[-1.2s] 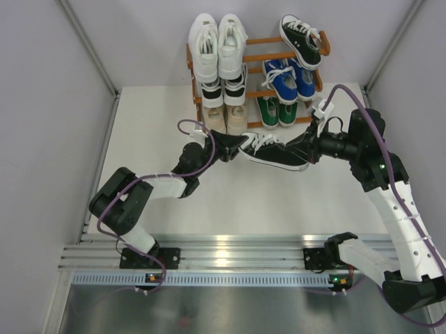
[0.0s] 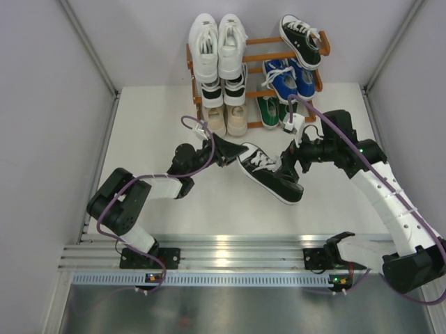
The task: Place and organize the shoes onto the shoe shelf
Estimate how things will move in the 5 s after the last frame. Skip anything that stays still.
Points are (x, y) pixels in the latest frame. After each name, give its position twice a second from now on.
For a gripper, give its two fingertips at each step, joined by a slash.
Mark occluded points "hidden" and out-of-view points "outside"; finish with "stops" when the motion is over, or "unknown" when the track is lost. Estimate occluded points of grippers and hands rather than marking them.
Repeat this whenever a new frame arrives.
black sneaker with white laces: (270, 174) (271, 165) (286, 132) (292, 88) (280, 62) (272, 46) stops
robot's left gripper: (246, 149)/(247, 147) (244, 145)/(245, 142) (213, 133)/(216, 126) (186, 148)/(201, 154) (177, 164)/(193, 170) (176, 168)/(192, 173) (176, 169)/(192, 174) (175, 170)/(191, 175) (174, 173)/(190, 178) stops
robot's right gripper: (274, 175)/(283, 155) (276, 165)/(276, 164) (300, 134)/(300, 134) (299, 80)/(300, 80) (276, 54)/(277, 53) (276, 47)/(277, 46) (275, 36)/(285, 32) (267, 36)/(286, 25) (293, 35)/(315, 20) (321, 62)/(341, 50) (309, 63)/(324, 55)

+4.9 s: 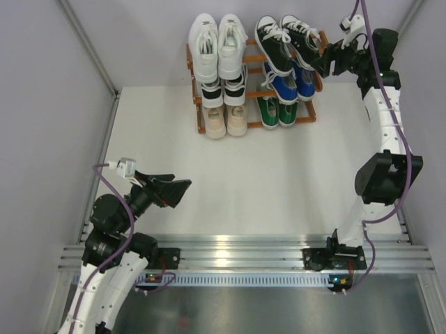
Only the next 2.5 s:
robot's left gripper: (174, 175)/(189, 179) (175, 175)/(190, 180) (175, 176)/(190, 180) (175, 175)/(191, 179) (157, 153)/(181, 158) (149, 157)/(175, 160)
robot's right gripper: (310, 64)/(325, 55) (302, 55)/(307, 52) (297, 55)/(301, 53) (295, 58)/(318, 44) (333, 109)/(368, 99) (348, 151)/(380, 157)

